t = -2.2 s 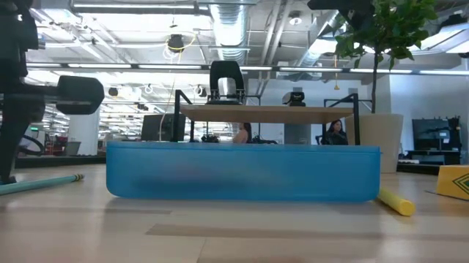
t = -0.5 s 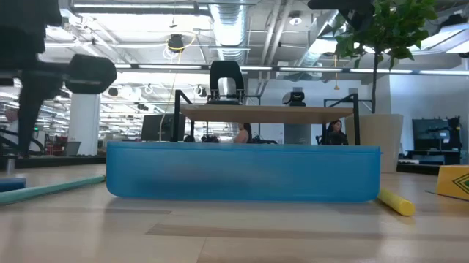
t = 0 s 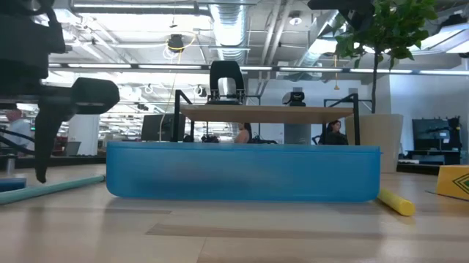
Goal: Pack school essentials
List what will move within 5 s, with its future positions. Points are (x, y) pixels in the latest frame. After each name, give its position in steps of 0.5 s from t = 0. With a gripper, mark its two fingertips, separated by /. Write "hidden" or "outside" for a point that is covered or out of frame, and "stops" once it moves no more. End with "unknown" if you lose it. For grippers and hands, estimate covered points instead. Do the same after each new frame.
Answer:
dark blue eraser: (7, 185) (6, 186) (16, 185) (26, 184) (26, 184) (28, 184) (32, 184) stops
robot's left gripper: (32, 194)/outside (3, 202)/outside (29, 151)/(29, 151) (49, 149)/(16, 151) (64, 147)/(19, 148) (50, 180)/(7, 190) (52, 183)/(14, 193) (31, 188)/(10, 192) (13, 185)/(13, 185) (22, 159)/(22, 159) (44, 163)/(22, 167)

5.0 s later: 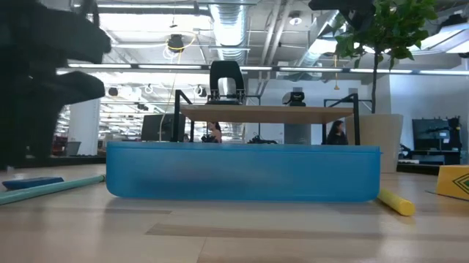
robot's left gripper: (44, 163)/(22, 167) (74, 173)/(4, 192) (52, 198)/outside (22, 193)/(16, 194) (65, 121)/(61, 121) (177, 117)/(172, 116) (194, 134)/(175, 135) (176, 130)/(148, 130) (108, 142)/(101, 141) (83, 167)/(91, 166) (51, 195)/(55, 199)

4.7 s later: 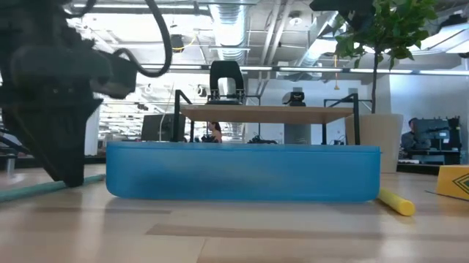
teal pencil: (45, 188) (47, 183) (48, 183) (53, 152) (148, 133) (244, 113) (255, 126) hidden hidden hidden hidden
robot's left gripper: (67, 189)/(75, 191) (30, 198)/(31, 202) (23, 199)/(23, 199) (60, 152)/(60, 152) (161, 73)/(161, 73) (241, 117)/(241, 117) (247, 132)/(247, 132) (236, 129)/(231, 131) (179, 37)/(171, 30) outside outside
robot's right gripper: outside/(313, 15) outside/(312, 13) outside/(312, 12) outside/(311, 13) outside/(310, 14) (313, 1)/(311, 16) (314, 4)/(312, 18) (314, 3)/(312, 18) outside/(316, 16) (342, 7)/(334, 24) (347, 90)/(331, 98)

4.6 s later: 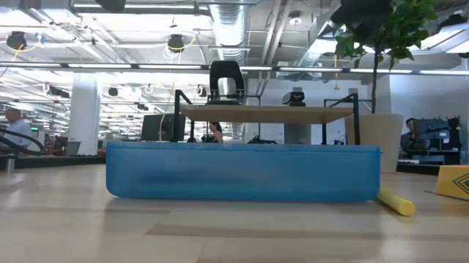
translucent blue pencil box: (243, 172) (243, 172) (243, 172) (237, 172) (229, 172) (225, 171) stops
yellow highlighter: (391, 199) (391, 199) (391, 199) (384, 198) (379, 191) (389, 164) (327, 123) (246, 123) (238, 168) (236, 178) (236, 178)
robot's left gripper: outside outside outside outside outside outside outside outside outside (62, 71)/(53, 60) outside
robot's right gripper: (344, 16)/(334, 32) (350, 96)/(334, 104) (372, 136)/(345, 137) (388, 194)/(350, 182) (418, 224)/(383, 211) (423, 198)/(419, 197) (335, 111)/(331, 112) (261, 138)/(259, 138) (267, 141)/(257, 143) (326, 155)/(310, 155) (329, 61)/(312, 73)

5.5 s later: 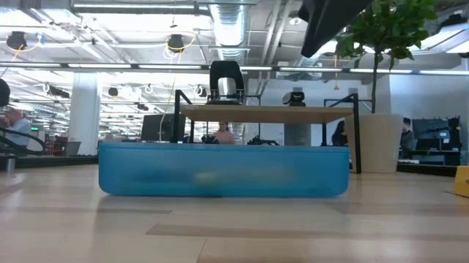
orange pencil with pink eraser: hidden hidden (8, 180) (24, 184) (36, 188) (47, 191) (55, 192) (61, 191) (61, 174) (79, 109) (228, 121)
robot's left gripper: outside outside outside outside (66, 151)/(36, 157) (91, 185)/(65, 190) (65, 199)/(37, 204) (46, 202)/(44, 202) (17, 187)/(17, 187) (82, 95)/(82, 95) (225, 136)/(225, 136)
robot's right gripper: (320, 52)/(308, 65) (318, 53)/(306, 65) (318, 52)/(305, 65) (317, 52)/(305, 64) (315, 51)/(304, 63) (314, 51)/(303, 63) (314, 51)/(303, 63) (320, 35)/(307, 51) (311, 21)/(300, 39) (319, 20)/(307, 38) outside

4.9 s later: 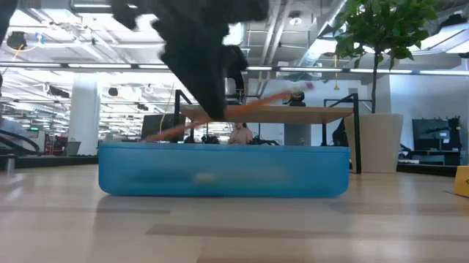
orange pencil with pink eraser: (229, 113) (228, 154) (227, 172) stops
green and white packet: hidden hidden hidden hidden hidden hidden hidden hidden hidden (137, 54) (188, 111)
robot's left gripper: (219, 120)/(219, 120) (215, 153)/(212, 153) (183, 94)/(170, 90) (39, 101)/(11, 95) outside outside outside outside outside (128, 44)/(128, 43) (185, 105)/(181, 106)
robot's right gripper: outside outside outside outside/(333, 7) outside/(323, 3) outside outside/(314, 1) outside/(314, 1) outside/(311, 1) outside/(302, 7) outside/(303, 6)

